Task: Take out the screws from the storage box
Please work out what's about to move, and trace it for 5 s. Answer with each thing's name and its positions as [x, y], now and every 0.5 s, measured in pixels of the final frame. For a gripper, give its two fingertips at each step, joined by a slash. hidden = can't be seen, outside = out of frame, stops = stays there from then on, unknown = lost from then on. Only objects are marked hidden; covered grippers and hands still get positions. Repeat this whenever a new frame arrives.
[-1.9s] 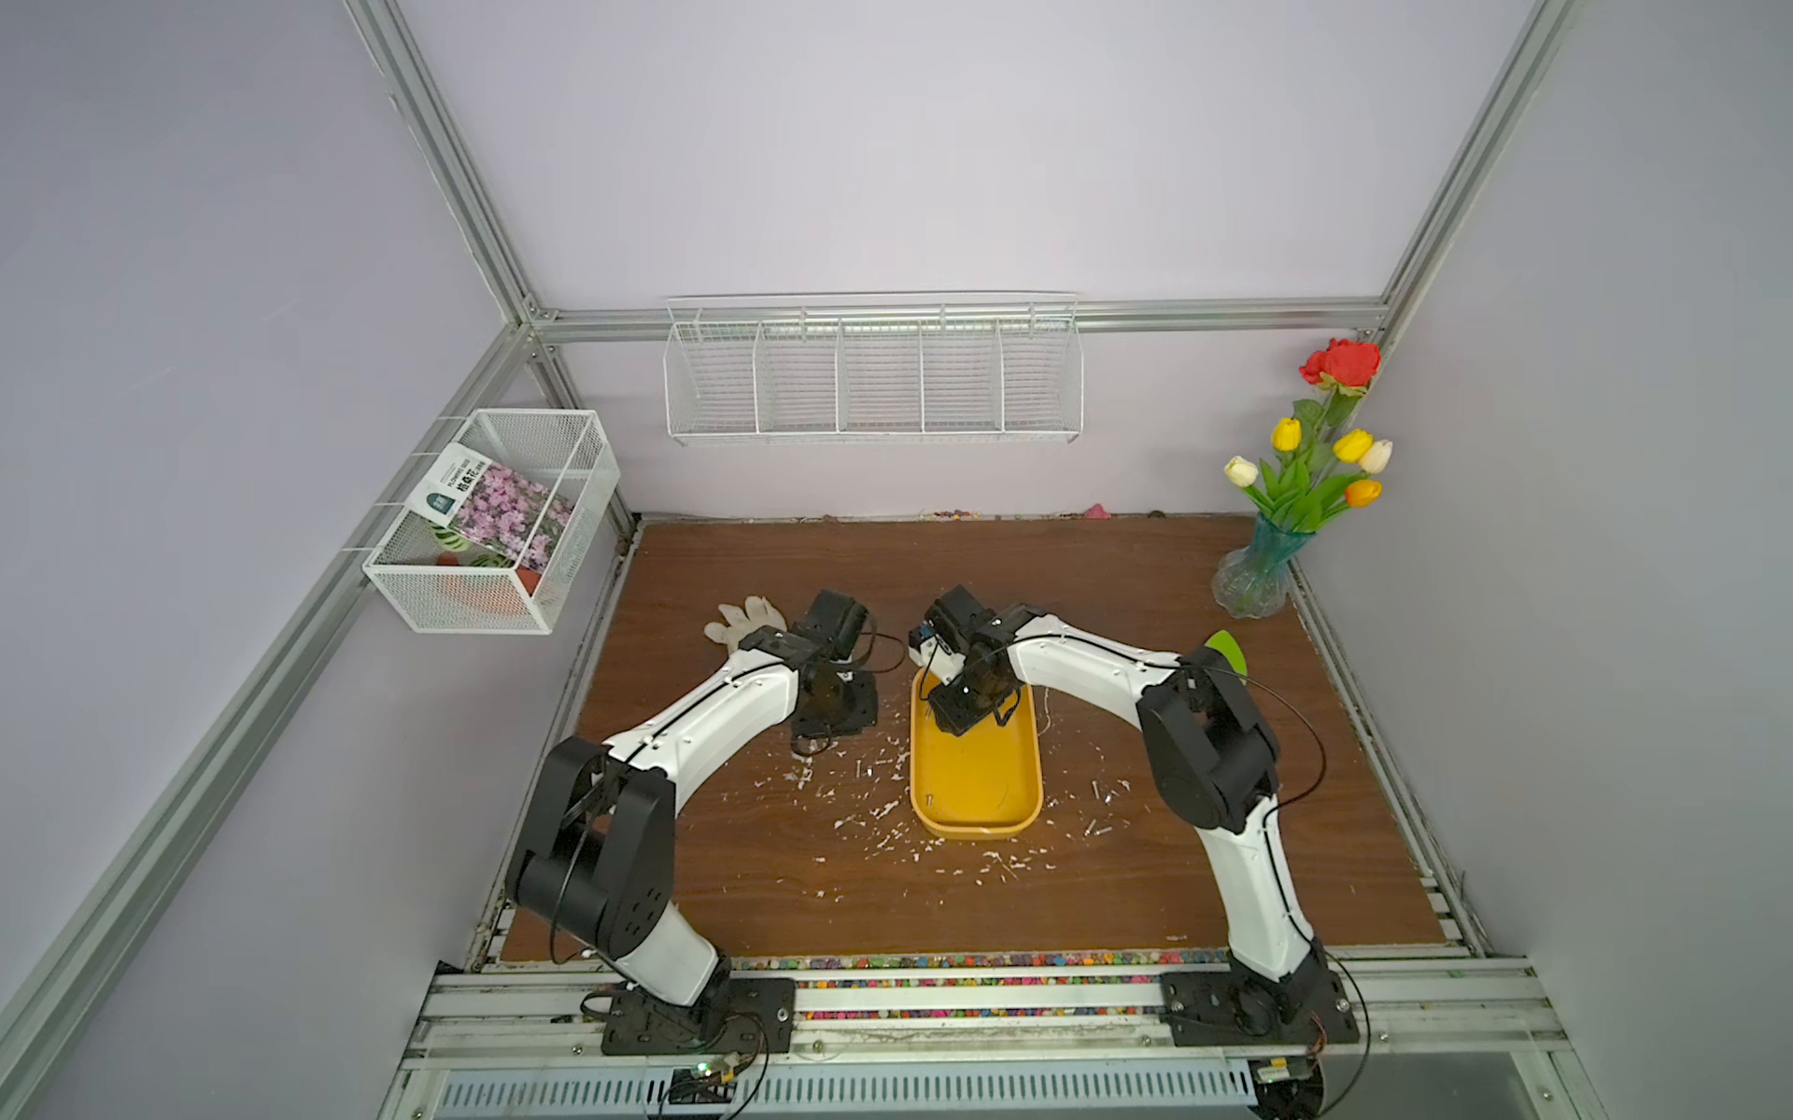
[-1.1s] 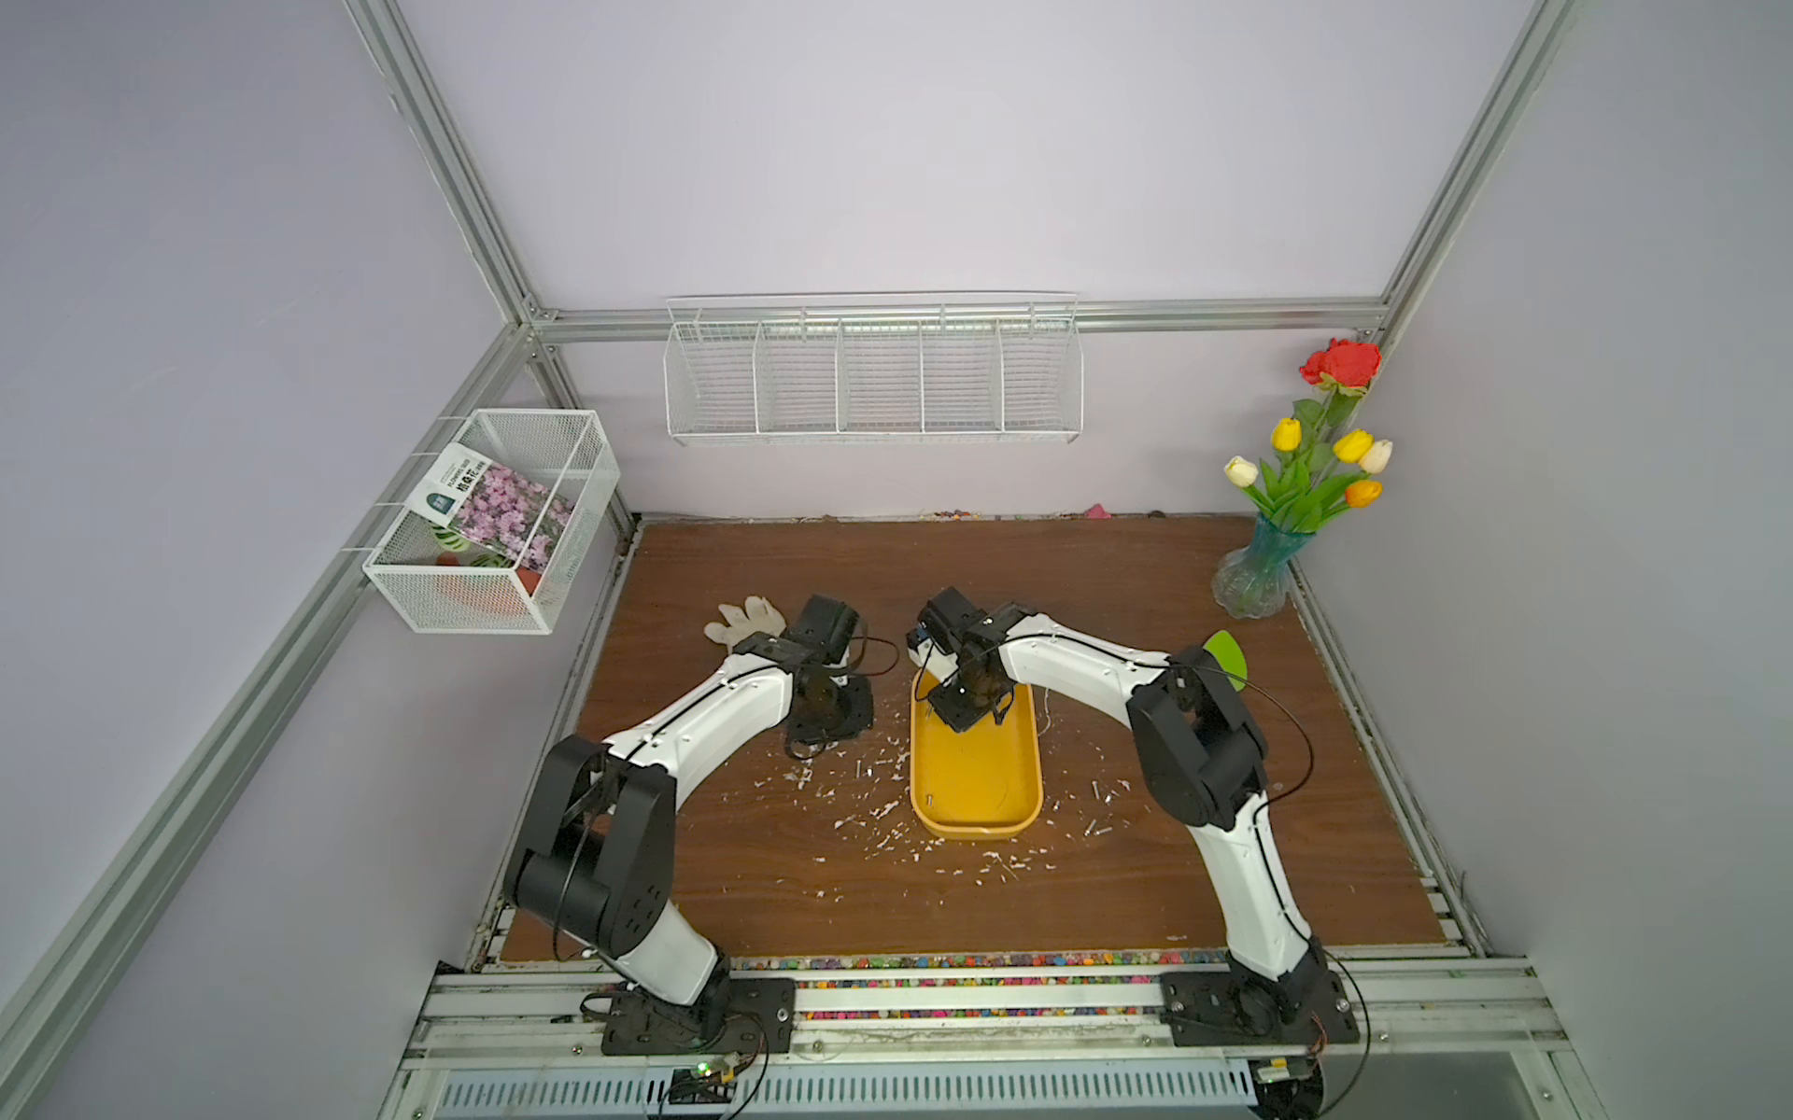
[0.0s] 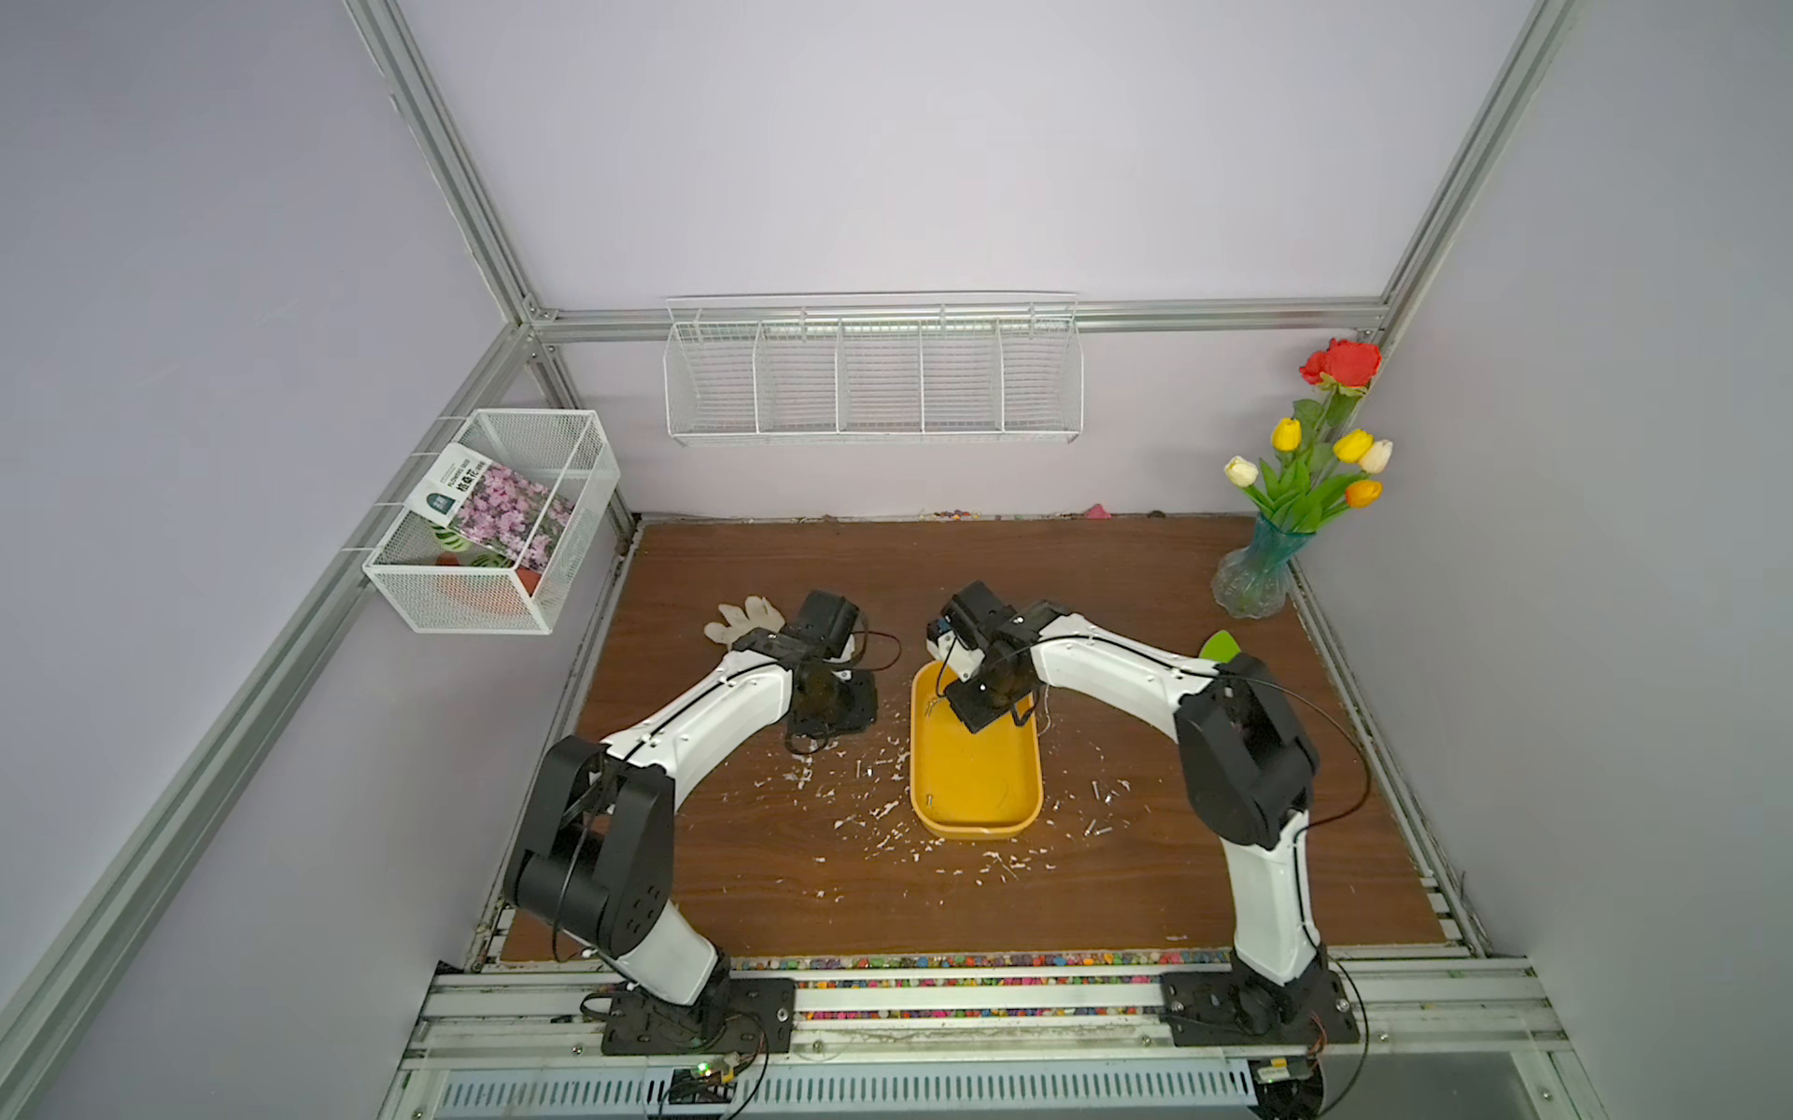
left gripper: [855, 731]/[855, 717] [905, 717]/[905, 706] [879, 703]/[879, 692] [874, 708]/[874, 697] [877, 722]/[877, 714] stops
right gripper: [955, 717]/[950, 711] [1048, 739]/[1042, 731] [970, 708]/[964, 700] [936, 708]/[927, 697] [936, 714]/[927, 703] stops

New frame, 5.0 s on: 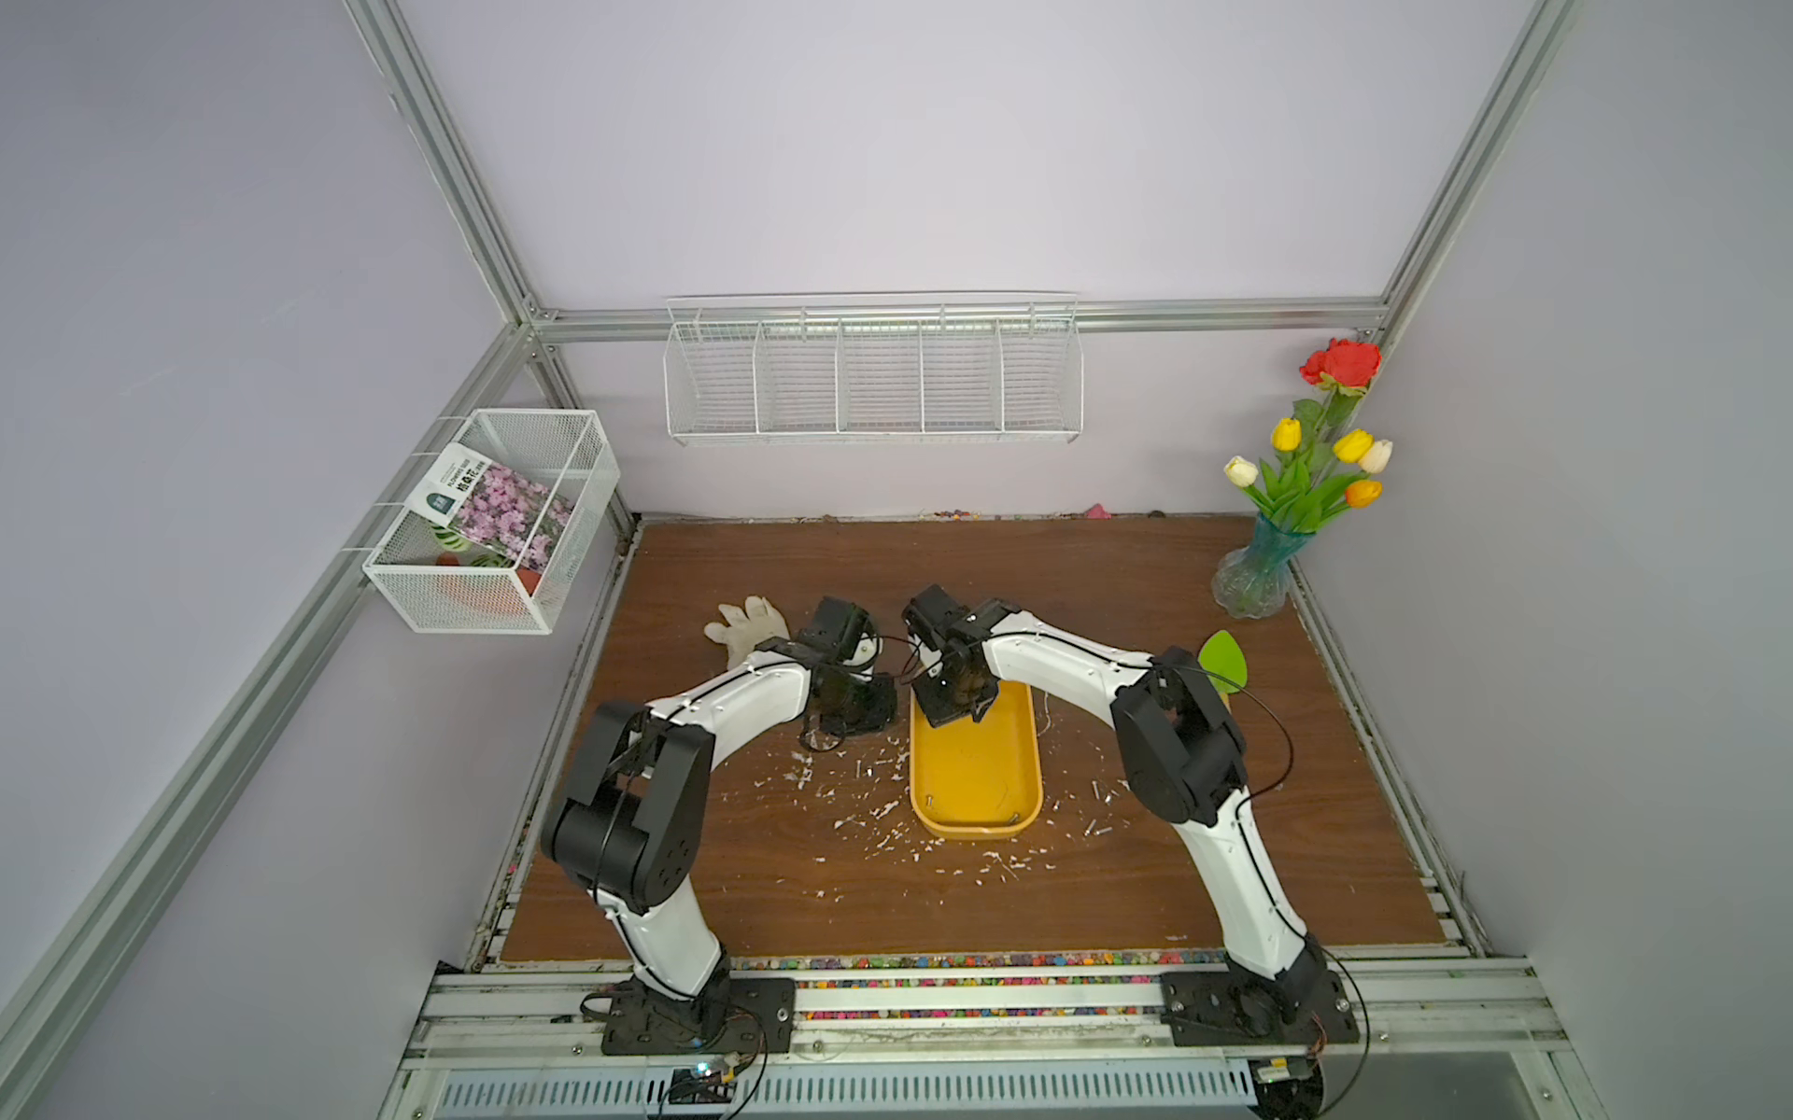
yellow storage box: [975, 748] [975, 748] [975, 748] [975, 748] [975, 748] [975, 748] [958, 756] [950, 756] [951, 783] stops
left gripper: [874, 731]/[874, 720] [877, 703]/[877, 689] [933, 714]/[938, 703] [947, 739]/[955, 731] [945, 726]/[954, 718] [910, 697]/[927, 689] [913, 708]/[927, 706] [908, 700]/[919, 700] [910, 738]/[922, 736] [909, 728]/[923, 725] [889, 722]/[899, 716]
right gripper: [933, 720]/[927, 714] [975, 697]/[969, 692] [1067, 739]/[1062, 734] [1081, 792]/[1076, 784] [1075, 784]/[1070, 772] [1070, 734]/[1065, 722] [1073, 731]/[1067, 720] [1067, 720]/[1062, 708] [1046, 726]/[1041, 714] [988, 731]/[979, 720] [970, 737]/[961, 726]

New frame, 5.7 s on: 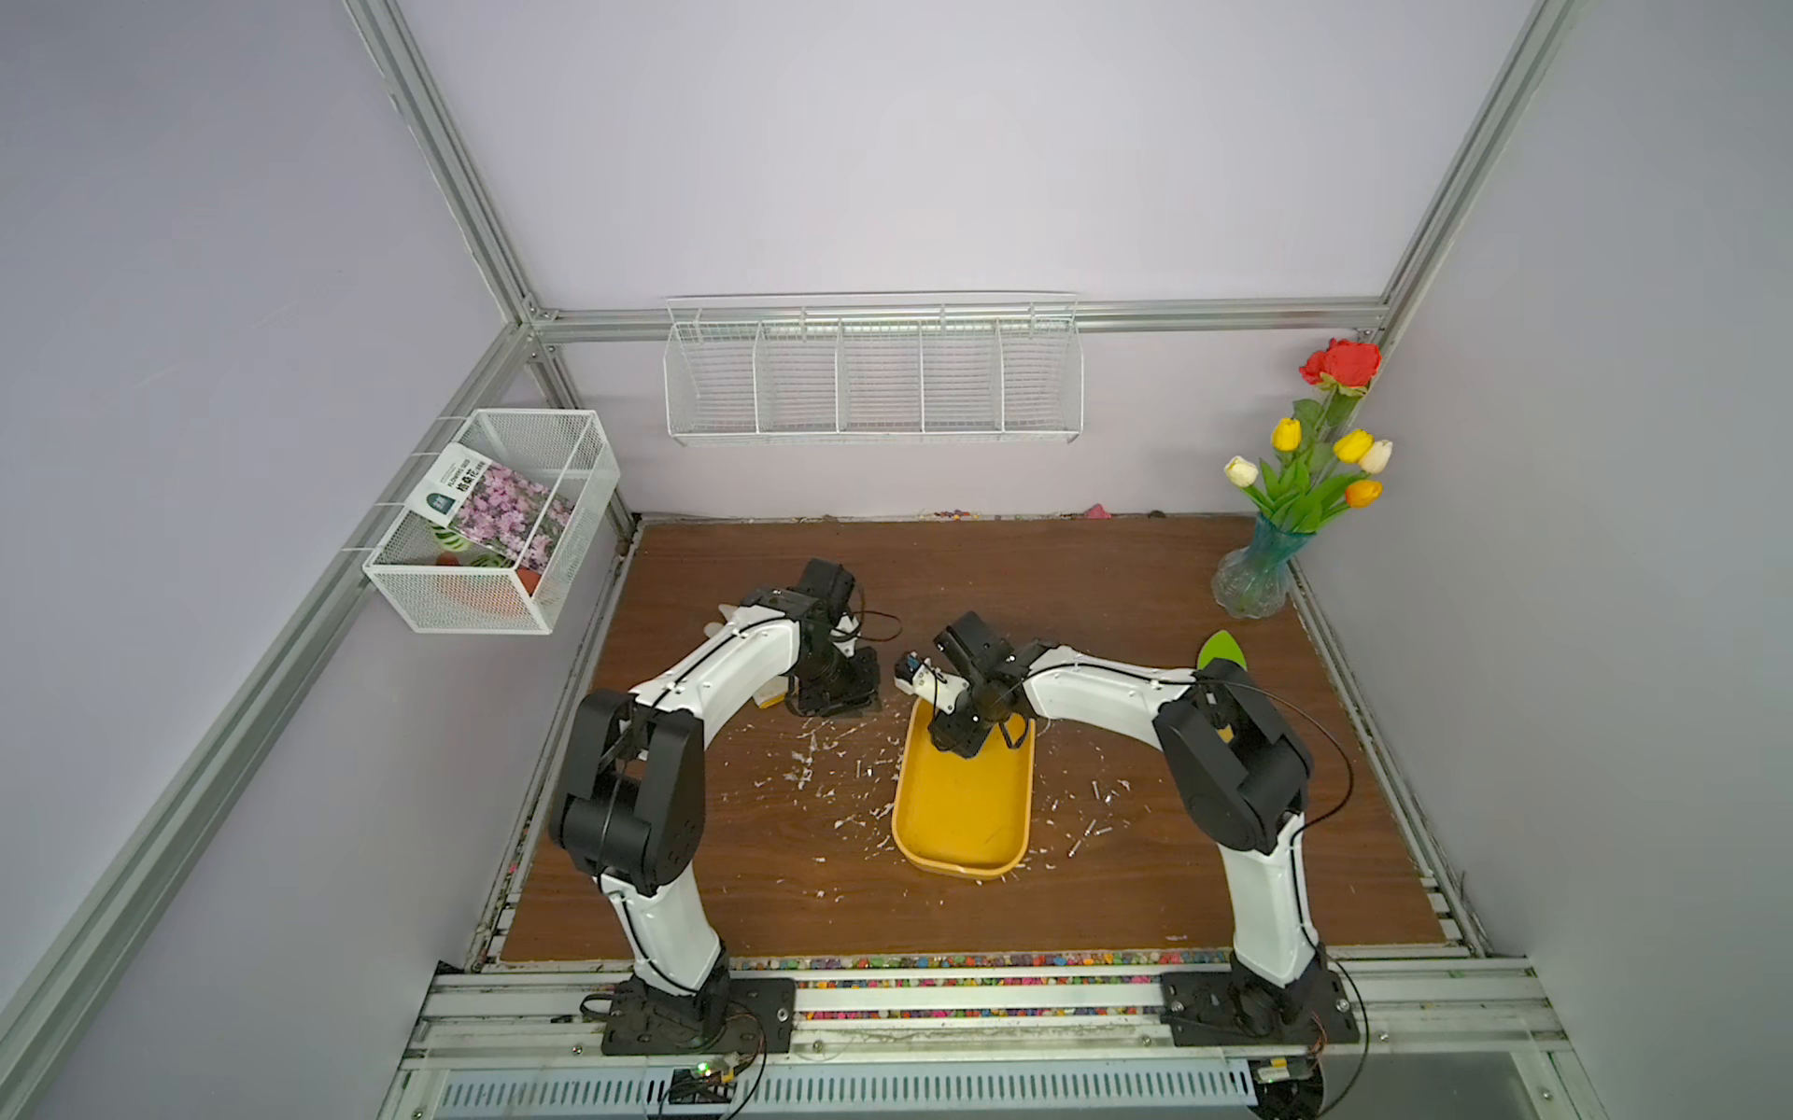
right gripper: [944, 745]/[936, 734] [938, 739]/[933, 731] [938, 739]/[933, 734] [947, 728]/[941, 722] [993, 728]/[987, 720] [967, 732]/[959, 720] [938, 742]/[930, 731] [935, 736]/[928, 729] [935, 731]/[930, 726] [953, 734]/[947, 728] [1016, 757]/[1011, 751]

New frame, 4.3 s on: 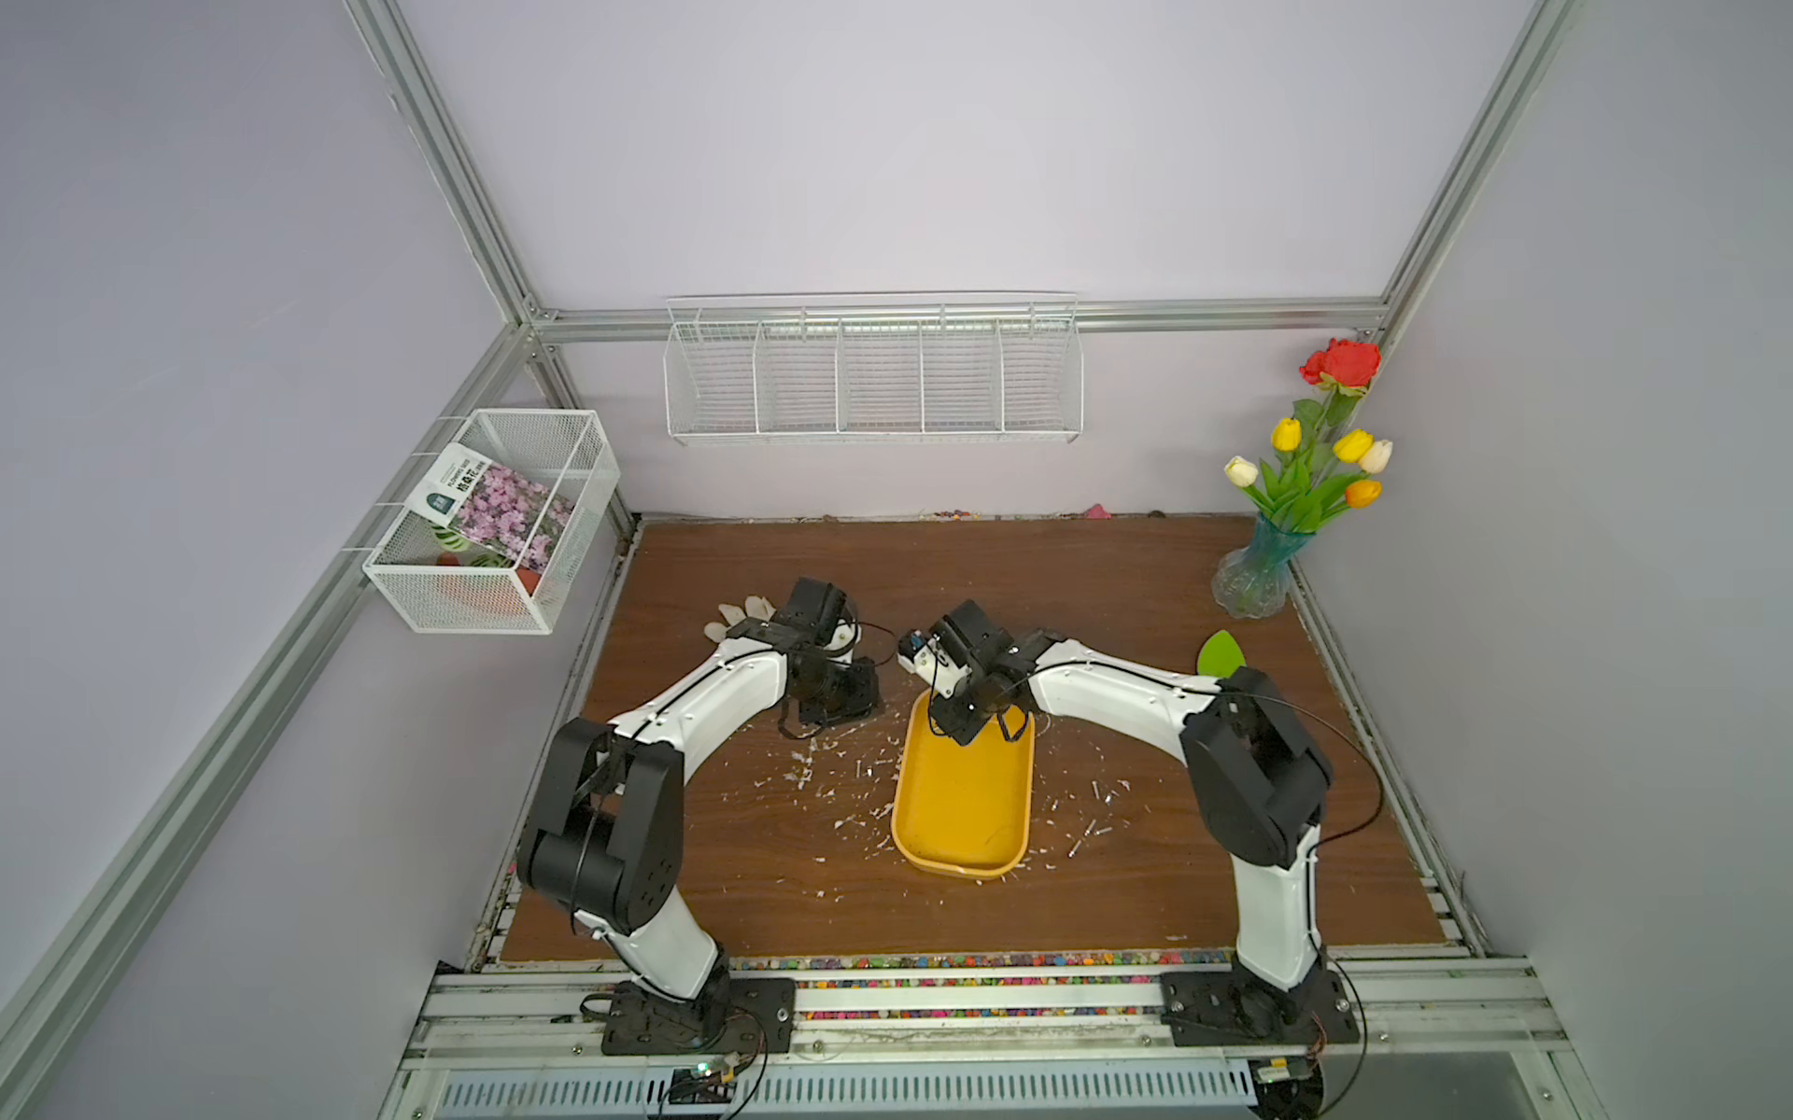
left gripper: [860, 720]/[863, 708] [860, 711]/[863, 700] [933, 722]/[938, 711] [944, 750]/[955, 742] [941, 753]/[952, 748] [939, 749]/[951, 748] [940, 745]/[950, 745] [941, 742]/[950, 742] [941, 742]/[948, 742] [925, 725]/[930, 724] [881, 717]/[885, 713]
right gripper: [938, 728]/[933, 722] [975, 742]/[969, 736] [1079, 778]/[1073, 773] [1065, 792]/[1059, 787] [1062, 795]/[1056, 787] [1058, 787]/[1052, 777] [1055, 782]/[1050, 771] [1053, 778]/[1048, 767] [1053, 778]/[1048, 767] [1020, 763]/[1013, 752] [964, 745]/[955, 734]

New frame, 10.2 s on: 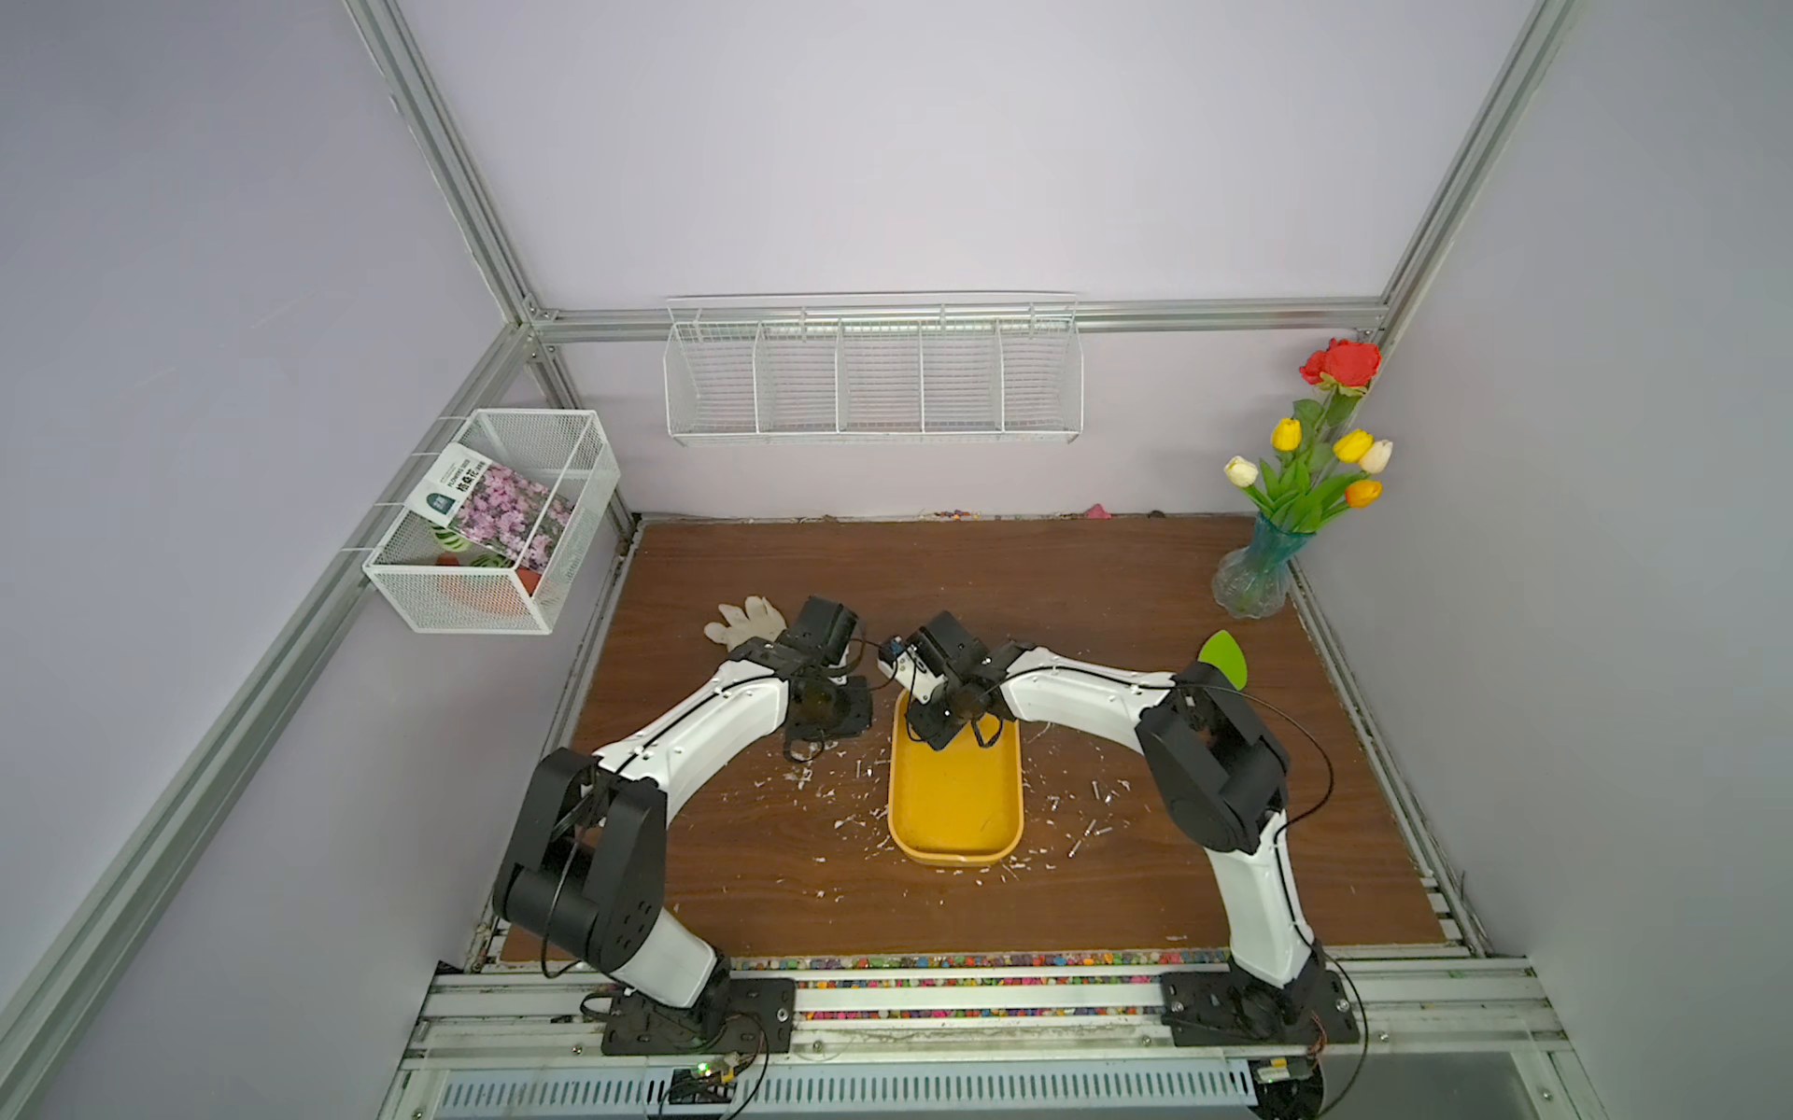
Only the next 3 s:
left gripper: [849, 736]/[852, 728] [846, 731]/[849, 720] [841, 706]/[843, 694] [841, 696]/[844, 684] [816, 687]/[818, 673] [755, 724]/[751, 694] [759, 711]/[751, 664]
right gripper: [919, 734]/[913, 728] [972, 720]/[967, 714] [1062, 762]/[1056, 756] [1062, 750]/[1056, 739] [1082, 727]/[1077, 713] [1161, 699]/[1158, 668] [1153, 722]/[1149, 679]

